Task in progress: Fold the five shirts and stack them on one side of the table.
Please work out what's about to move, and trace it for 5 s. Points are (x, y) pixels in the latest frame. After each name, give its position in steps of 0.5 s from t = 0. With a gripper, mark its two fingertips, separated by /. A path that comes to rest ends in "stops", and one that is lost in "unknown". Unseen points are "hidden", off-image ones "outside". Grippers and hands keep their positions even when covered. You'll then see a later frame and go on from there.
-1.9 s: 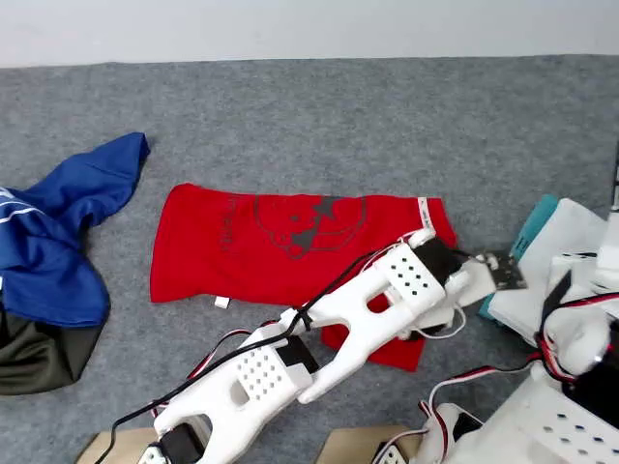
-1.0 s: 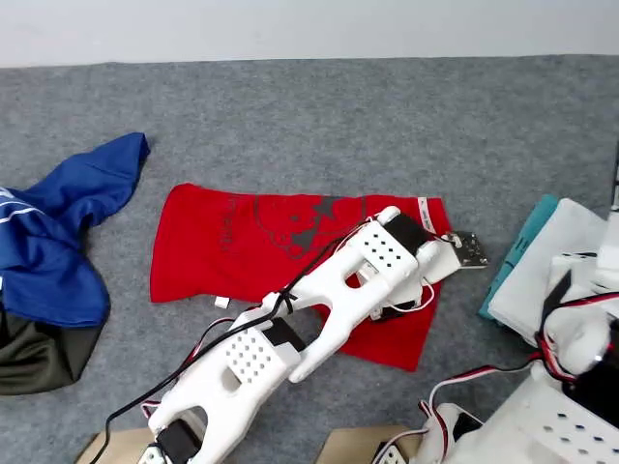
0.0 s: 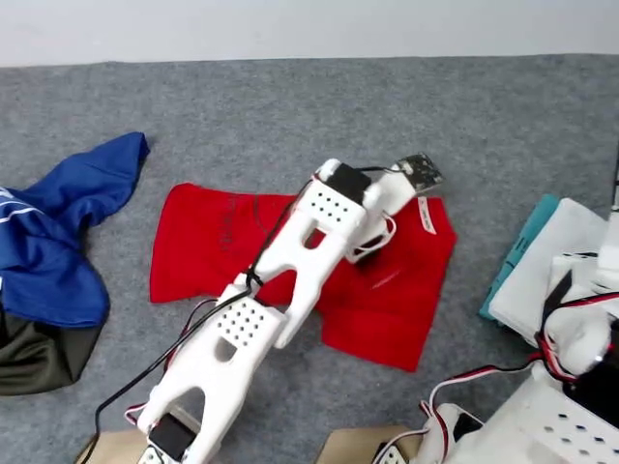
red shirt: (310, 266) (310, 266) (310, 266) (310, 266) (310, 266) (311, 266) (312, 266) (313, 267) (313, 267) (310, 262) (306, 253)
left gripper: (363, 271)/(352, 255) (339, 239)/(327, 231) (310, 234)/(299, 222) (332, 246)/(320, 235) (335, 248)/(323, 239) (362, 266)/(352, 255) (373, 282)/(366, 270) (384, 299)/(380, 284) (381, 349)/(382, 335) (376, 344)/(378, 332) (370, 303)/(371, 294)

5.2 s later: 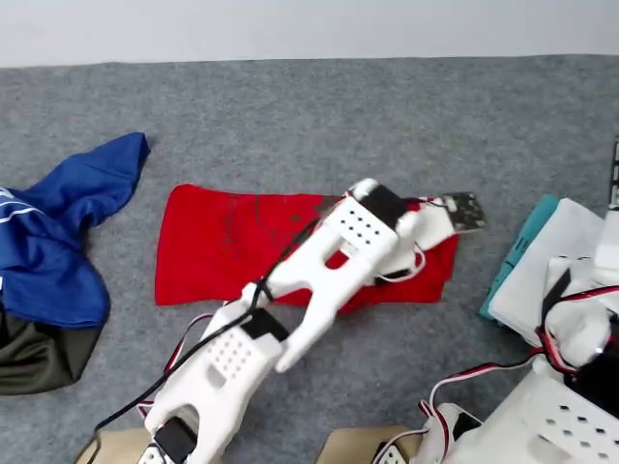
left gripper: (368, 286)/(368, 279) (358, 256)/(353, 251) (354, 254)/(343, 240) (345, 264)/(335, 246) (336, 274)/(328, 253) (329, 270)/(319, 251) (322, 255)/(308, 239) (257, 247)/(235, 233) (176, 241)/(147, 230) (186, 247)/(153, 237) (195, 252)/(162, 244)

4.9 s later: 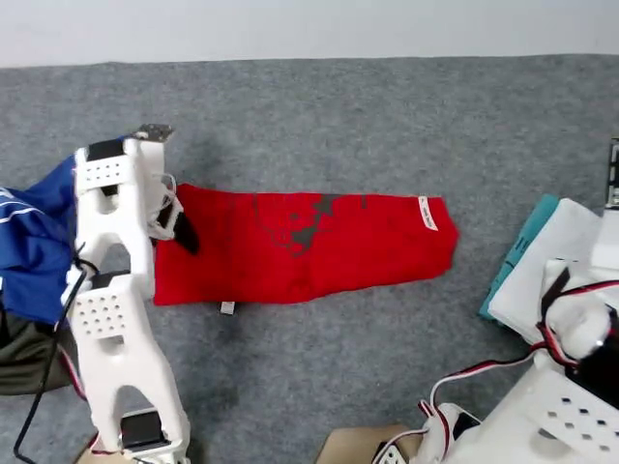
red shirt: (300, 244) (303, 244) (314, 240) (346, 234) (374, 235) (386, 240) stops
left gripper: (194, 252)/(158, 243) (199, 253)/(182, 248) (221, 222)/(213, 220) (301, 208)/(294, 204) (378, 227)/(371, 221) (413, 246)/(401, 234) (376, 231)/(352, 216) (289, 198)/(263, 191) (232, 201)/(207, 198) (199, 214)/(175, 212) (198, 223)/(175, 222)
right gripper: (552, 299)/(564, 308) (552, 299)/(564, 308) (552, 299)/(564, 308) (552, 299)/(564, 308) (550, 298)/(562, 307) (548, 298)/(560, 306) (547, 291)/(559, 299) (504, 268)/(518, 273) (422, 252)/(438, 247) (397, 254)/(410, 245) (421, 265)/(431, 256)

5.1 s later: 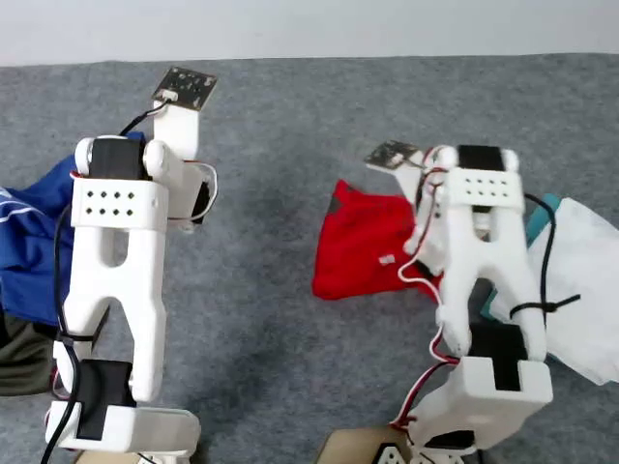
red shirt: (390, 244) (390, 244) (391, 247) (392, 249) (393, 249) (393, 250) (393, 251) (394, 255) (395, 259) stops
left gripper: (198, 223)/(175, 222) (198, 223)/(175, 222) (174, 223)/(151, 223) (168, 222)/(145, 223) (166, 229)/(144, 229) (167, 230)/(144, 230) (168, 231)/(145, 231) (171, 231)/(148, 231) (175, 230)/(152, 230) (151, 231)/(128, 233) (132, 232)/(110, 235)
right gripper: (429, 270)/(439, 261) (434, 248)/(446, 239) (443, 258)/(453, 248) (437, 238)/(448, 229) (426, 230)/(437, 223) (431, 243)/(442, 235) (441, 260)/(451, 251) (450, 275)/(460, 266) (436, 271)/(447, 263) (383, 258)/(394, 250) (343, 261)/(353, 252)

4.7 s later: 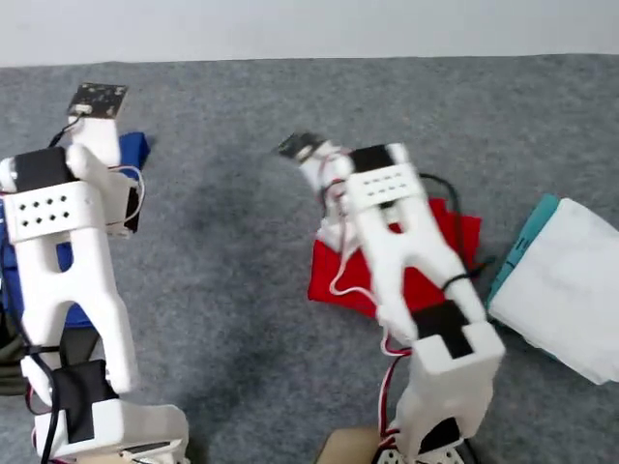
red shirt: (395, 259) (393, 260) (392, 262) (389, 261) (387, 260) (385, 259) (385, 259) (385, 259) (386, 254) (386, 247) (387, 241)
left gripper: (134, 232)/(112, 235) (130, 233)/(108, 236) (129, 233)/(106, 236) (129, 233)/(106, 236) (129, 233)/(106, 236) (126, 234)/(104, 237) (114, 236)/(93, 241) (116, 255)/(96, 259) (117, 260)/(97, 264) stops
right gripper: (355, 253)/(366, 245) (334, 266)/(344, 258) (344, 236)/(354, 229) (356, 209)/(366, 203) (357, 201)/(366, 195) (369, 197)/(380, 192) (431, 205)/(446, 204) (435, 218)/(455, 213) (437, 215)/(455, 210) (443, 206)/(457, 203) (448, 198)/(459, 197)

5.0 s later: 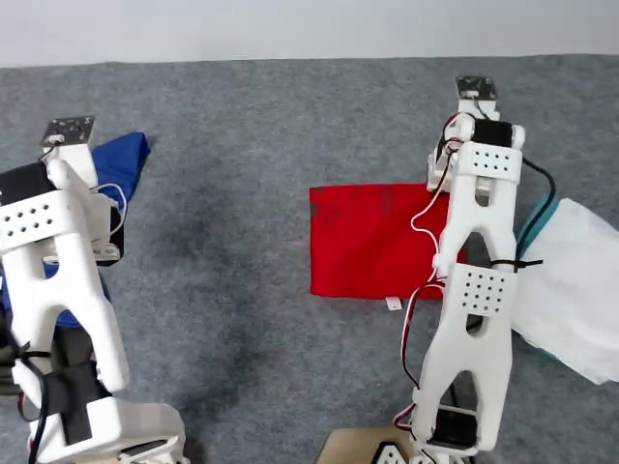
red shirt: (387, 241) (386, 241) (385, 241) (384, 242) (383, 243) (382, 244) (381, 244) (372, 242) (362, 228) (358, 216) (359, 216)
left gripper: (118, 261)/(98, 266) (118, 261)/(98, 266) (118, 261)/(98, 266) (118, 261)/(98, 266) (118, 261)/(98, 266) (119, 268)/(99, 272) (120, 278)/(101, 280) stops
right gripper: (448, 198)/(459, 197) (401, 204)/(414, 200) (360, 219)/(373, 212) (339, 268)/(351, 259) (364, 246)/(380, 238) (379, 242)/(402, 233) (389, 246)/(421, 238) (392, 241)/(412, 235) (401, 218)/(412, 210) (400, 206)/(411, 199) (396, 193)/(418, 192)

